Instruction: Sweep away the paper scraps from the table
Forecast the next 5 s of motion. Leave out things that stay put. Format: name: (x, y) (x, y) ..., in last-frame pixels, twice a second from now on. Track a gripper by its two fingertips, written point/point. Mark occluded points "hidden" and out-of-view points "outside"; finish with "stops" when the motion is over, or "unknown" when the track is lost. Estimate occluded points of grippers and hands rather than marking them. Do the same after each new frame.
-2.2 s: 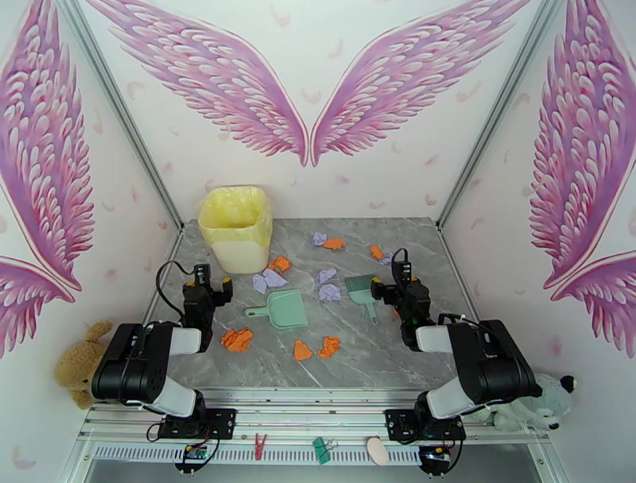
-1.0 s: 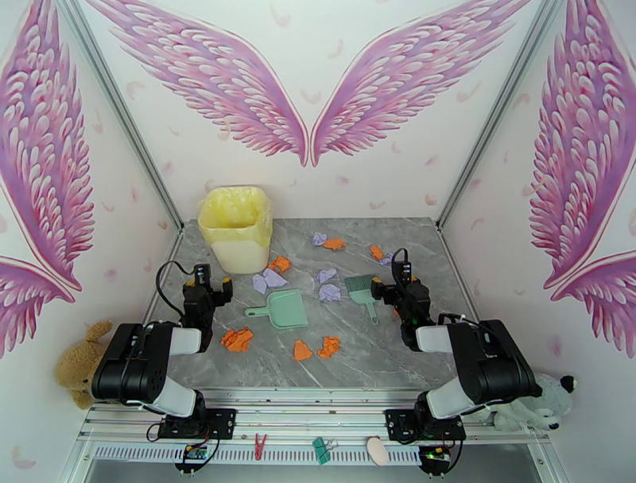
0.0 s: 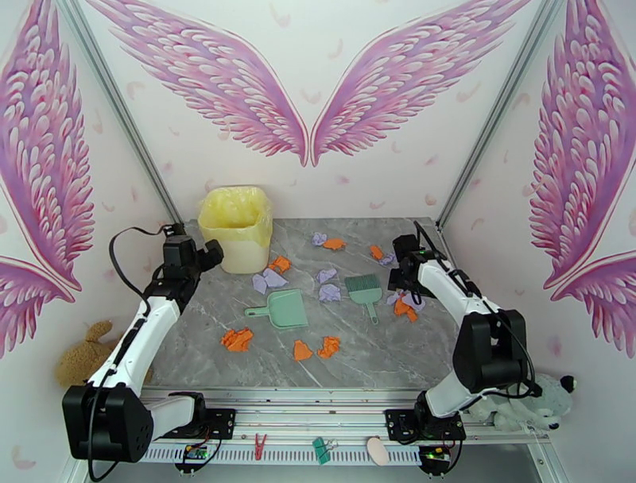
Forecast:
green hand brush: (364, 293) (364, 293) (364, 293) (364, 293) (365, 283) (365, 266) (364, 259) (364, 255) (366, 249) (369, 234) (365, 214)
left gripper: (185, 257)/(214, 252) (212, 265)/(236, 257) (233, 275)/(255, 264) (249, 287)/(272, 271) (282, 279)/(303, 265) (317, 270)/(335, 255) (336, 267)/(356, 254) (346, 265)/(362, 255) (353, 259)/(363, 251) (358, 245)/(365, 236) (357, 226)/(363, 218)
right gripper: (392, 281)/(417, 282) (372, 295)/(399, 296) (364, 304)/(389, 305) (366, 311)/(384, 310) (371, 301)/(378, 300) (373, 284)/(380, 283) (372, 278)/(379, 277) (372, 275)/(379, 274) (375, 274)/(378, 268) (384, 272)/(377, 251) (377, 256)/(378, 234)

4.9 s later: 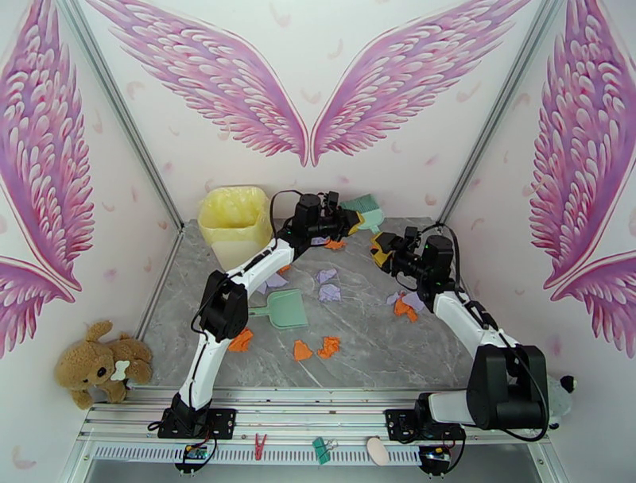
green hand brush: (365, 215) (366, 212) (366, 212) (366, 212) (366, 212) (367, 219) (370, 237) (369, 250) (368, 256) (367, 260) (367, 264)
left gripper: (357, 227)/(363, 219) (357, 223)/(363, 216) (357, 223)/(363, 216) (357, 223)/(363, 216) (356, 225)/(363, 215) (341, 231)/(353, 219) (309, 240)/(329, 231) (267, 265)/(288, 260) (255, 282)/(274, 277) (251, 296)/(267, 290) (249, 309)/(262, 302)
right gripper: (376, 257)/(377, 236) (384, 249)/(384, 226) (384, 243)/(383, 220) (382, 240)/(380, 221) (380, 236)/(377, 222) (379, 236)/(378, 228) (381, 246)/(382, 240) (378, 255)/(380, 250) (377, 259)/(379, 255) (377, 263)/(379, 259) (377, 267)/(379, 263)

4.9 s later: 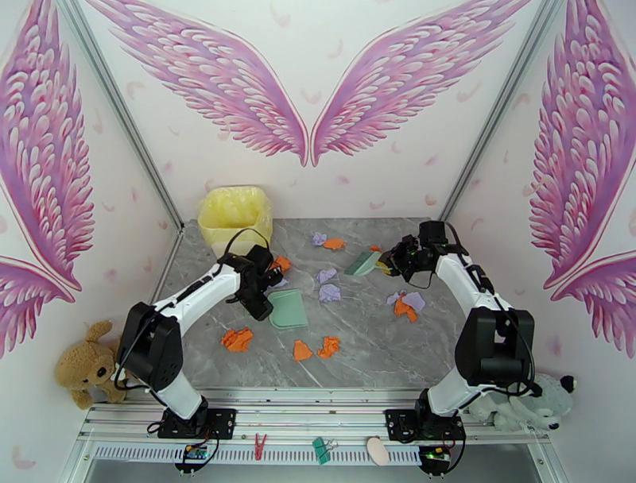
left gripper: (248, 308)/(261, 301) (252, 313)/(263, 304) (256, 316)/(261, 307) (259, 315)/(261, 309) stops

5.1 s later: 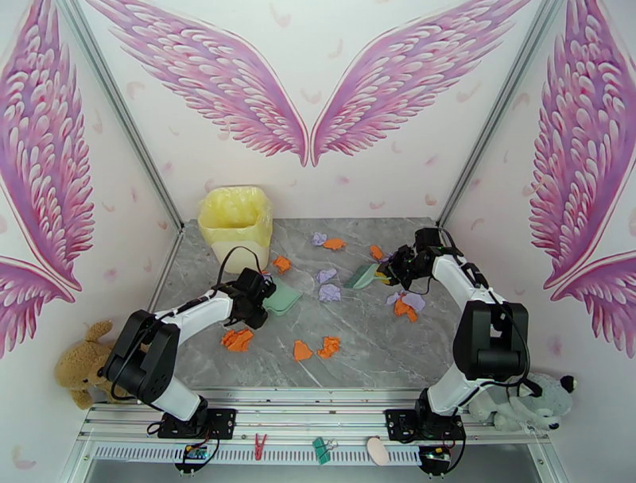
green hand brush: (365, 275) (322, 281) (280, 286) (245, 296) (240, 323) (247, 331) (295, 322) (312, 278) (246, 272) (247, 282) (253, 291)
green dustpan: (277, 298) (267, 275) (257, 251) (248, 234) (246, 239) stops
large orange paper scrap: (237, 340) (237, 340) (237, 340) (237, 340) (237, 340) (240, 342) (284, 328) (334, 297) stops
purple paper scrap: (330, 293) (330, 293) (330, 293) (330, 293) (330, 293) (330, 293) (330, 293) (342, 277) (340, 277) hidden hidden
left gripper: (260, 313)/(257, 308) (252, 292)/(249, 288) (244, 272)/(240, 268) (237, 256)/(232, 253) (234, 261)/(229, 258) stops
right gripper: (375, 276)/(377, 272) (334, 278)/(334, 274) (293, 281)/(292, 276) (259, 287)/(257, 282) (253, 312)/(250, 307) (260, 320)/(257, 315) (307, 310)/(303, 306) (322, 272)/(319, 267) (255, 271)/(254, 266) (257, 280)/(257, 275) (263, 287)/(263, 282)

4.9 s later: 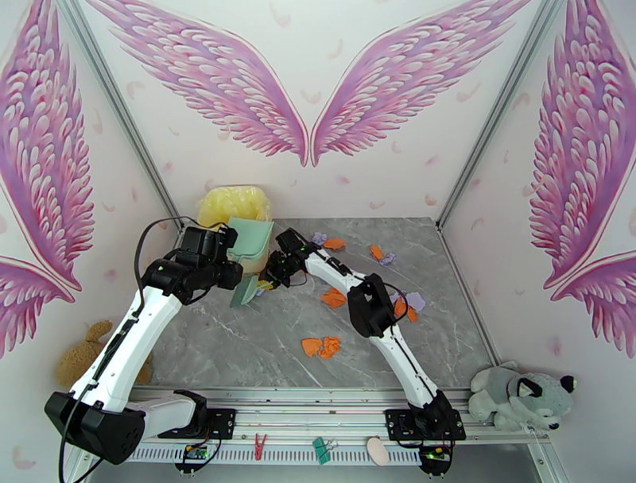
green hand brush: (247, 290) (273, 292) (331, 272) (304, 244) (293, 253) (306, 261) (324, 256) (320, 246) (322, 239) (331, 234) (340, 229)
green dustpan: (247, 240) (247, 240) (247, 243) (247, 243) (251, 247) (257, 252) (258, 254) (257, 254) (260, 256) (269, 259) (277, 262)
large orange paper scrap: (334, 297) (334, 297) (344, 304) (344, 304) (344, 304) (344, 304) (344, 304) (344, 304) (344, 305) stops
orange paper scrap: hidden (281, 263) (286, 261) (286, 261) (291, 264) (305, 275) (316, 284) (316, 284) (317, 286) (318, 289) (320, 292)
purple paper scrap: (319, 239) (319, 239) (319, 239) hidden hidden hidden (320, 240) (322, 243) (327, 249) (336, 257) (346, 265)
purple paper scrap: hidden (266, 286) (328, 281) (326, 280) (326, 280) (328, 280) (332, 279) (332, 279) (333, 282) (336, 287) (339, 293)
purple paper scrap: (256, 288) (283, 291) (344, 286) (344, 286) (344, 286) (344, 286) (344, 286) (344, 286) (344, 287) (346, 290) (348, 292)
purple paper scrap: hidden (326, 275) hidden (334, 265) (334, 265) (335, 266) (337, 267) (336, 267) (338, 268) (343, 273) (348, 277)
purple paper scrap: hidden (340, 277) (351, 275) (351, 273) (351, 273) (351, 273) (352, 273) (352, 273) (353, 274) (356, 276) (360, 278)
left gripper: (236, 261)/(231, 258) (236, 261)/(231, 258) (235, 264)/(230, 261) (234, 265)/(229, 262) (237, 268)/(233, 265) (242, 271)/(237, 267) (243, 273)/(238, 269) (242, 274)/(237, 270) (245, 275)/(240, 271) (253, 277)/(248, 273) (260, 279)/(256, 274)
right gripper: (258, 287)/(258, 282) (283, 288)/(282, 283) (339, 269)/(339, 264) (312, 245)/(312, 240) (301, 251)/(301, 247) (315, 258)/(314, 253) (333, 253)/(331, 248) (329, 245)/(328, 240) (331, 238)/(330, 234) (340, 233)/(339, 229) (349, 229)/(348, 224)

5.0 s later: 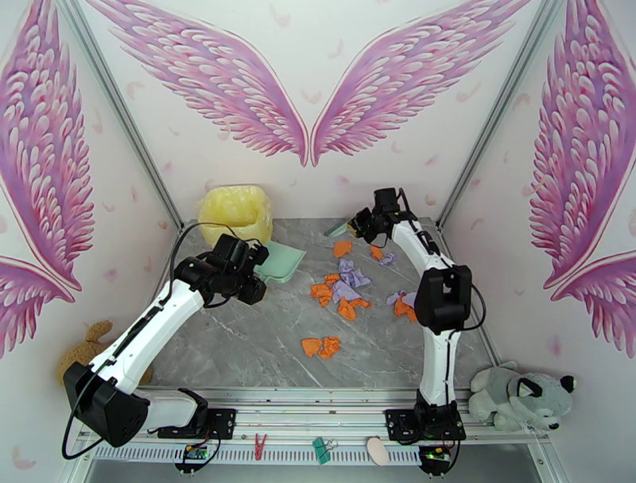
green hand brush: (340, 229) (340, 246) (365, 268) (339, 269) (309, 307) (315, 343) (324, 324) (325, 292) (366, 263) (410, 279) (422, 295)
green dustpan: (277, 262) (277, 260) (280, 262) (286, 263) (285, 261) (282, 263) (278, 263) (279, 262) (281, 276) (292, 298) (304, 320)
orange paper scrap: (311, 347) (311, 347) (311, 347) (311, 347) (311, 347) hidden (341, 321) stops
orange paper scrap: (329, 347) (329, 347) (329, 347) (329, 347) (329, 347) (330, 346) (342, 336) (347, 328) stops
orange paper scrap: (342, 248) (345, 251) (369, 272) (369, 273) (369, 273) hidden hidden (369, 273) stops
purple paper scrap: (346, 265) (346, 265) (353, 284) (353, 287) (353, 287) hidden (353, 287) stops
purple paper scrap: (348, 277) (348, 277) (363, 294) stops
purple paper scrap: (360, 278) (360, 278) (374, 298) stops
left gripper: (260, 279)/(256, 274) (260, 277)/(256, 272) (263, 278)/(259, 273) (269, 278)/(265, 273) (269, 277)/(265, 272) (267, 278)/(263, 273) (264, 277)/(260, 273) (264, 277)/(260, 272) (264, 290)/(260, 285) (272, 309)/(269, 304) (283, 326)/(281, 320)
right gripper: (349, 229)/(348, 224) (349, 245)/(348, 240) (375, 264)/(373, 260) (350, 268)/(350, 263) (321, 301)/(318, 295) (325, 332)/(320, 327) (331, 315)/(327, 311) (331, 285)/(326, 281) (369, 258)/(363, 258) (411, 272)/(405, 273) (424, 284)/(418, 285)

